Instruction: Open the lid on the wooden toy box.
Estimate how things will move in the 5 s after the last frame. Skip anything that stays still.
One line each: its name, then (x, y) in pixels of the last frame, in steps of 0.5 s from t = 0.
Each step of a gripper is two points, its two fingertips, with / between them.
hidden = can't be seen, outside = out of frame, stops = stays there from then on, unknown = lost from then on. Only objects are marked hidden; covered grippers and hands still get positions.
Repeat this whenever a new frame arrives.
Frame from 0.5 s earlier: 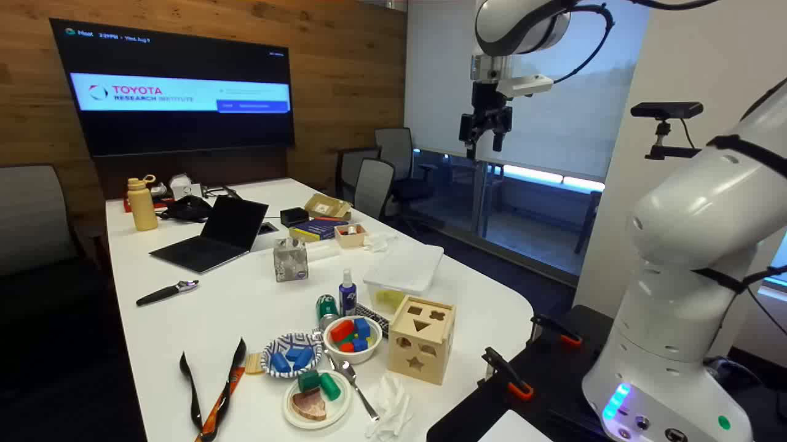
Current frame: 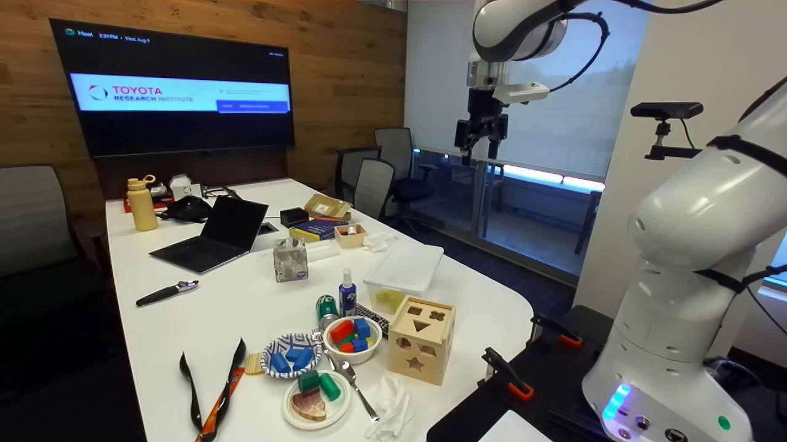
gripper: (490, 158)/(466, 165) (463, 206)/(438, 214) (445, 239)/(417, 250) (441, 272)/(413, 283) (442, 292)/(415, 304) (437, 304)/(411, 313) (435, 302)/(411, 309) (438, 313)/(414, 319) (438, 316)/(414, 322) (435, 317)/(412, 323) (432, 320)/(410, 325)

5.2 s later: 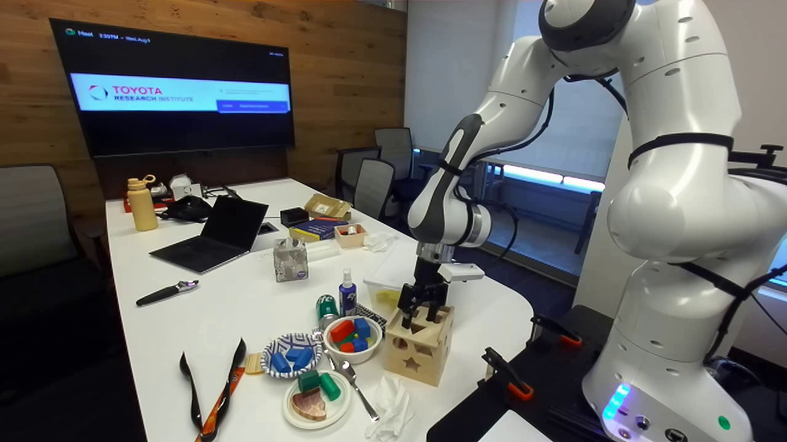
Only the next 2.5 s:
wooden toy box lid: (418, 324) (415, 330) (411, 334) (408, 339) stops
gripper: (430, 321)/(407, 327) (427, 327)/(405, 332) (424, 331)/(401, 336) (420, 337)/(396, 342) (419, 339)/(394, 342) (419, 328)/(395, 332)

